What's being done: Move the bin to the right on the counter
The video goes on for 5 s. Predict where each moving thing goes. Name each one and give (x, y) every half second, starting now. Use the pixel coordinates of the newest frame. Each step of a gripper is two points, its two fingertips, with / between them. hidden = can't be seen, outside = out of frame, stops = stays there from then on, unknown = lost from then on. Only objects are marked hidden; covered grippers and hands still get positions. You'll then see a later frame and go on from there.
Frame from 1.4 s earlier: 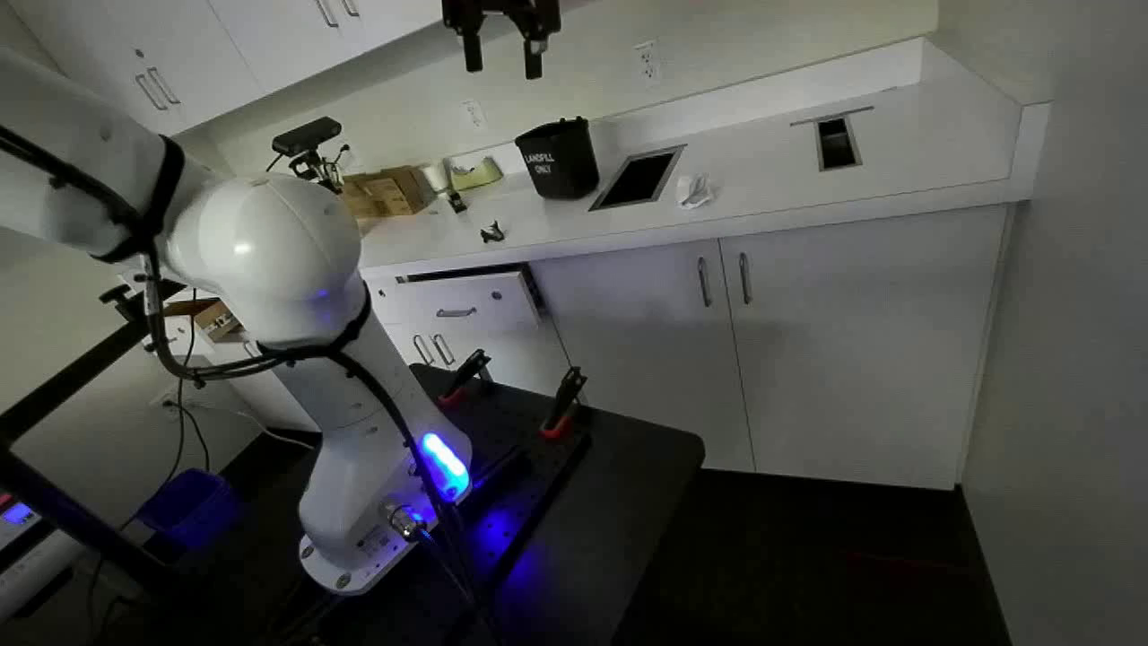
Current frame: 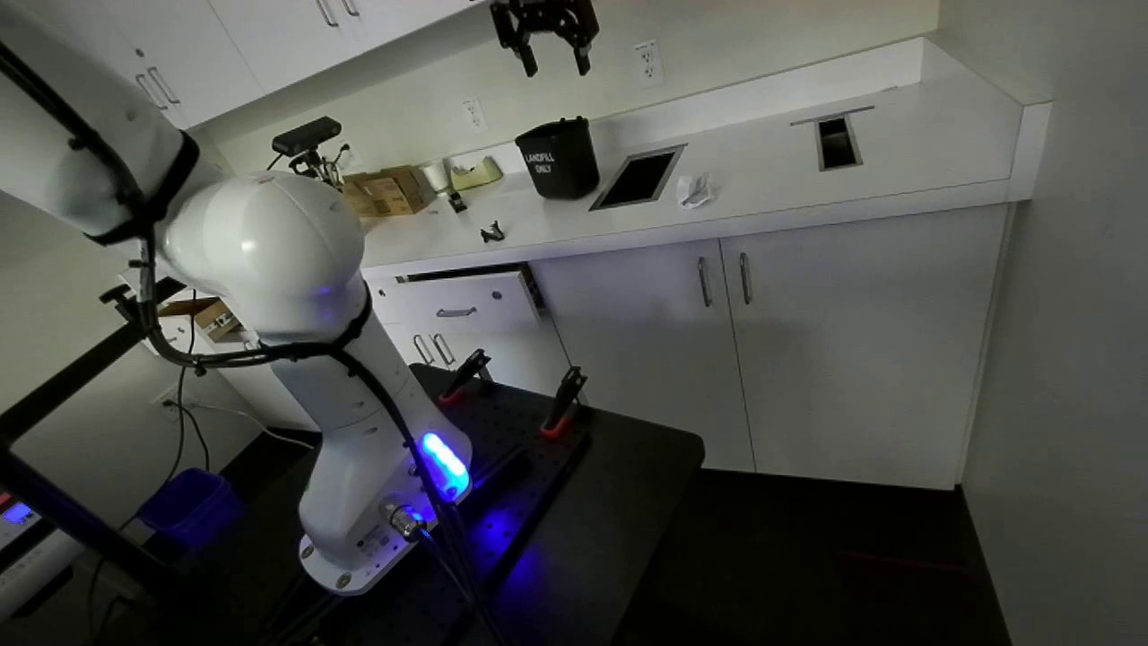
black bin labeled LANDFILL ONLY: (558, 160) (558, 160) (558, 160) (558, 160) (558, 160) (558, 160) (558, 160) (558, 160) (551, 162) (560, 152) (591, 129)
gripper: (585, 71)/(536, 73) (576, 65)/(530, 61) (571, 73)/(532, 67) (585, 102)/(549, 95) (583, 101)/(547, 96) (580, 116)/(547, 113) (586, 131)/(555, 129) (585, 138)/(566, 137) (575, 139)/(573, 138) (582, 131)/(580, 131) (613, 99)/(611, 99)

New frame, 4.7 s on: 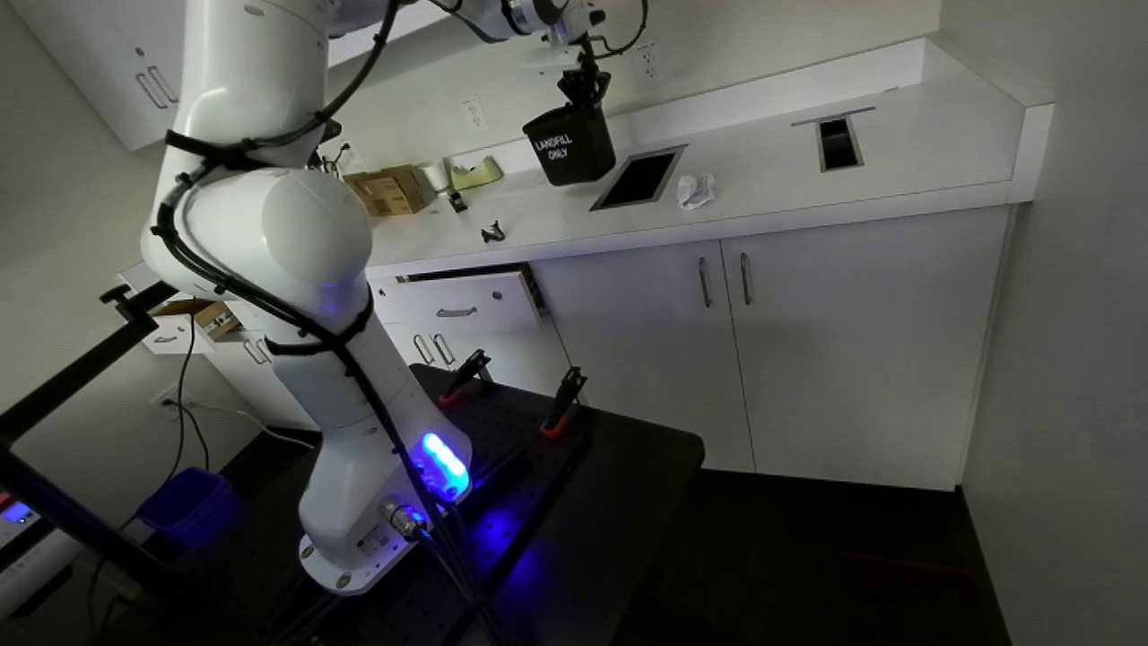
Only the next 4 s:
black bin labeled LANDFILL ONLY: (570, 144) (607, 118) (618, 118) (645, 117) (704, 101) (741, 108) (766, 114) (775, 117) (777, 117)
gripper: (595, 116)/(593, 116) (629, 87)/(627, 87) (634, 89)/(632, 89) (663, 89)/(661, 89) (724, 70)/(722, 69) (761, 89)/(759, 88) (781, 95)/(779, 94) (787, 96)/(781, 91) (791, 85)/(773, 72)

